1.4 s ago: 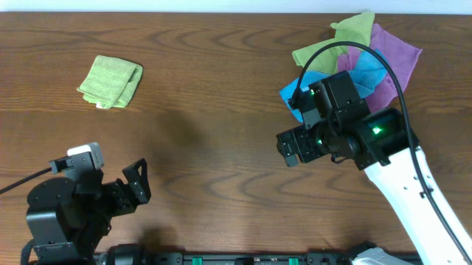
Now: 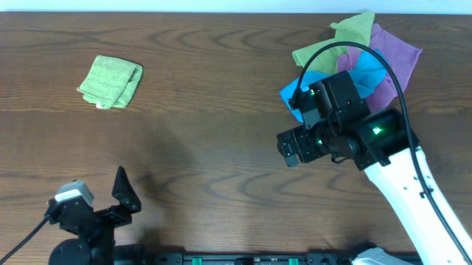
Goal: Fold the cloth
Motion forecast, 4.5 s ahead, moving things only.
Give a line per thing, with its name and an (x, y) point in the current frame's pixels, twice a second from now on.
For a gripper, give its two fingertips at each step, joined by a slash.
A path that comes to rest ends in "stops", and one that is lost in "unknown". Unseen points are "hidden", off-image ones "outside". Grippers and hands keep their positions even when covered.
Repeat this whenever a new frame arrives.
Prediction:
robot's left gripper: (79, 181)/(122, 168) (97, 177)/(139, 174) (109, 182)/(147, 181) stops
robot's right gripper: (279, 148)/(316, 133) (279, 148)/(316, 133) (279, 148)/(316, 133) (279, 148)/(316, 133) (279, 148)/(316, 133) (293, 126)/(333, 109) (335, 156)/(377, 152) (331, 170)/(370, 168) stops

